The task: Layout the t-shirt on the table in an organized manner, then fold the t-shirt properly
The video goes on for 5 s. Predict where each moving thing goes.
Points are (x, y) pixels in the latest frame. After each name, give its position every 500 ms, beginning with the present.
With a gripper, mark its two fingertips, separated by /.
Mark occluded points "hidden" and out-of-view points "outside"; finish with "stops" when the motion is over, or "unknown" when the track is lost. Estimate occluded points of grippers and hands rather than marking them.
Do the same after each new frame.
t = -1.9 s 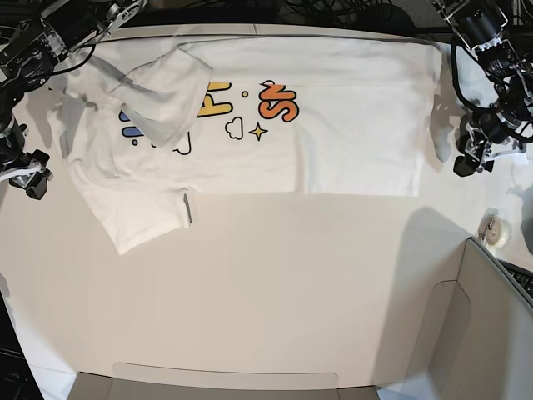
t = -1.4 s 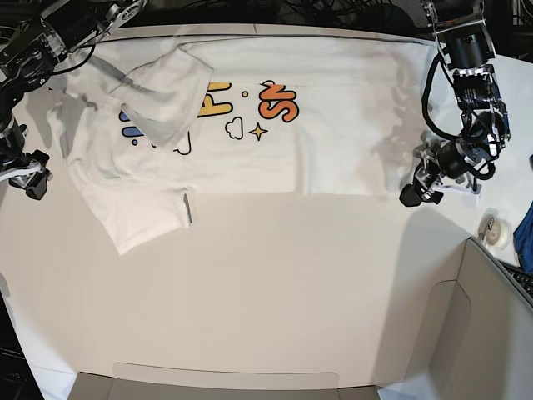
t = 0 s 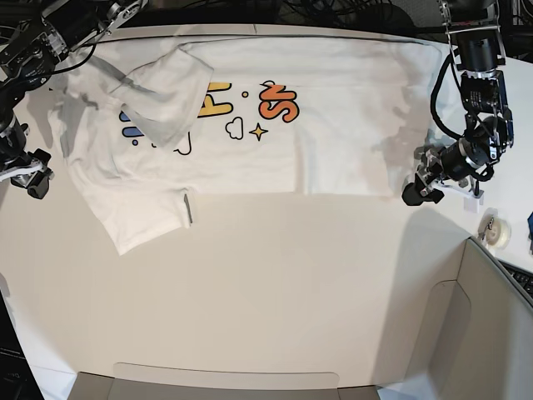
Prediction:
white printed t-shirt: (236, 122) (236, 122) (236, 122) (236, 122) (236, 122) (236, 122) (236, 122) (238, 120) (240, 118) (237, 110) (235, 99)
robot's left gripper: (416, 162)/(403, 174) (409, 148)/(396, 159) (381, 153)/(364, 161) (370, 157)/(367, 158) (373, 158)/(372, 158) (377, 158)/(375, 158) (377, 158)/(376, 158) (386, 165)/(385, 165) (404, 167)/(403, 167) (414, 153)/(413, 153) (413, 112)/(412, 112)
robot's right gripper: (49, 189)/(34, 180) (49, 190)/(35, 180) (50, 189)/(35, 180) (51, 186)/(36, 177) (50, 205)/(35, 193) (102, 218)/(82, 209) (148, 224)/(128, 217) (136, 211)/(135, 211) (120, 216)/(120, 216) (101, 196)/(101, 196) (83, 141)/(82, 142)

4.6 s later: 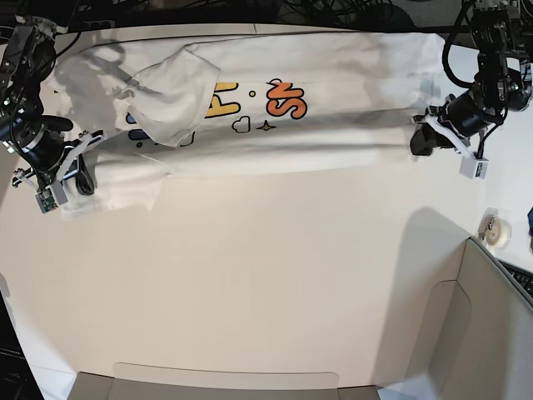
white printed t-shirt: (236, 108) (235, 97) (234, 85) (233, 75) (232, 74) (232, 74) (232, 74) (232, 74) (232, 74) (235, 75) (226, 79)
robot's left gripper: (416, 146)/(415, 146) (413, 110)/(412, 109) (411, 94)/(410, 94) (409, 84)/(408, 84) (411, 81)/(407, 81) (428, 88)/(416, 88) (468, 88)/(452, 92) (451, 84)/(443, 94) (458, 107)/(456, 107) (417, 86)/(415, 86) (424, 60)/(422, 61)
robot's right gripper: (92, 185)/(91, 186) (84, 135)/(83, 135) (87, 109)/(86, 110) (89, 92)/(88, 93) (89, 90)/(88, 90) (92, 104)/(67, 111) (78, 131)/(51, 136) (109, 124)/(83, 130) (129, 126)/(102, 134) (179, 117)/(154, 125) (173, 122)/(148, 129)

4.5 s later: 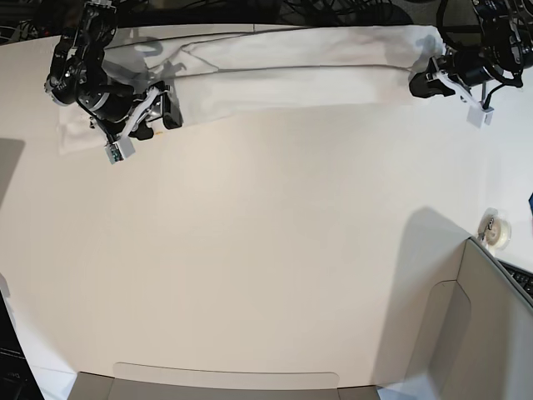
white printed t-shirt: (235, 75) (226, 79) (217, 83) (216, 83) (216, 83) (215, 84) (212, 85) (210, 86) (172, 88) (150, 88) (146, 86)
robot's left gripper: (417, 86)/(415, 86) (424, 60)/(422, 61) (473, 84)/(461, 87) (427, 75)/(415, 81) (419, 84)/(410, 95) (405, 76)/(397, 85) (393, 72)/(392, 73) (384, 96)/(382, 95) (304, 103)/(302, 100) (212, 98)/(210, 95) (170, 102)/(168, 99)
robot's right gripper: (179, 117)/(154, 125) (173, 122)/(148, 129) (139, 123)/(114, 125) (138, 123)/(113, 125) (138, 123)/(113, 125) (138, 123)/(113, 125) (137, 126)/(112, 129) (136, 164)/(108, 169) (51, 162)/(24, 161) (20, 113)/outside (25, 111)/(3, 104)

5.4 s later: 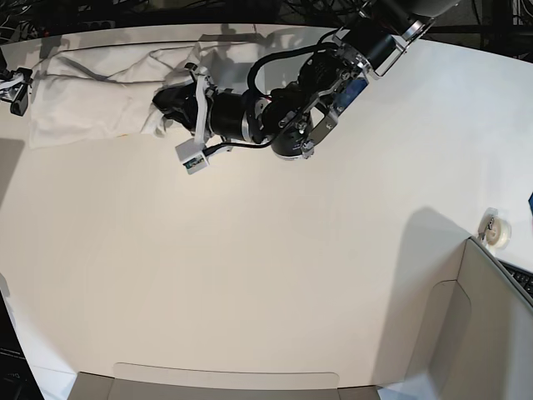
robot's left gripper: (163, 104)/(161, 101) (166, 118)/(152, 100) (221, 122)/(220, 122) (191, 106)/(190, 105) (172, 84)/(172, 83) (190, 113)/(190, 113) (184, 103)/(184, 103) (157, 56)/(157, 56) (187, 81)/(187, 80) stops
robot's right gripper: (27, 108)/(5, 102) (33, 101)/(13, 94) (35, 100)/(16, 92) (46, 108)/(25, 101) (46, 109)/(25, 102) (45, 111)/(25, 104) (49, 110)/(29, 104) (49, 111)/(29, 104) (48, 123)/(17, 119) (58, 129)/(36, 120) (74, 126)/(54, 119)

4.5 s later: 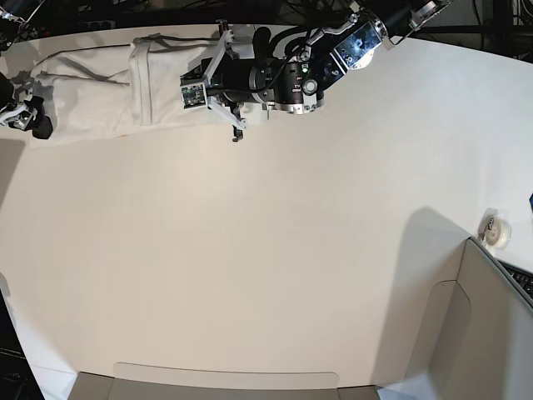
white printed t-shirt: (147, 87) (149, 87) (150, 87) (154, 87) (169, 91) (186, 94) (210, 100) (222, 106) (228, 112) (230, 117) (227, 118)
robot's left gripper: (189, 81)/(189, 81) (189, 82)/(189, 82) (213, 125)/(213, 125) (305, 92)/(304, 92) (301, 74)/(301, 74) (301, 75)/(300, 74) (292, 84)/(291, 84) (288, 84)/(288, 84) (285, 84)/(285, 84) (285, 85)/(285, 84) (285, 89)/(285, 89)
robot's right gripper: (58, 129)/(36, 120) (74, 126)/(54, 119) (71, 120)/(57, 115) (72, 117)/(71, 117) (92, 109)/(90, 109) (119, 134)/(117, 135) (189, 128)/(187, 130) (219, 133)/(217, 134) (246, 124)/(244, 125) (266, 114)/(262, 118) (283, 115)/(266, 138)

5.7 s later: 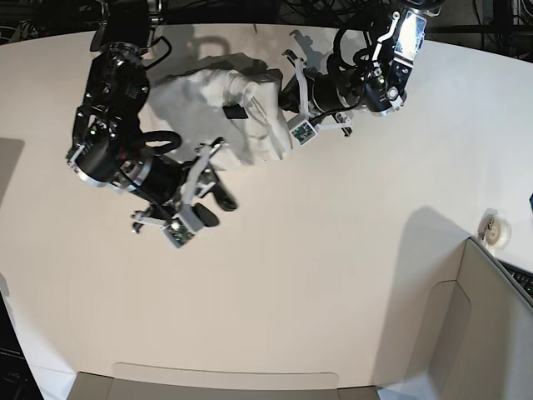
white printed t-shirt: (218, 123) (218, 123) (218, 123) (218, 123) (221, 123) (223, 124) (224, 124) (224, 124) (223, 123) (223, 117) (227, 116)
robot's left gripper: (289, 92)/(288, 92) (292, 96)/(292, 95) (355, 140)/(355, 140) (248, 143)/(248, 143) (216, 98)/(216, 98) (275, 135)/(274, 134) (314, 95)/(314, 95) (288, 56)/(288, 56) (270, 95)/(270, 95) (271, 131)/(271, 131) (277, 148)/(277, 148)
robot's right gripper: (232, 197)/(217, 210) (158, 202)/(156, 203) (126, 191)/(124, 192) (130, 184)/(129, 184) (139, 184)/(138, 184) (138, 187)/(137, 188) (153, 228)/(151, 229) (207, 202)/(206, 203) (193, 176)/(192, 177) (183, 133)/(182, 134) (125, 161)/(124, 162)

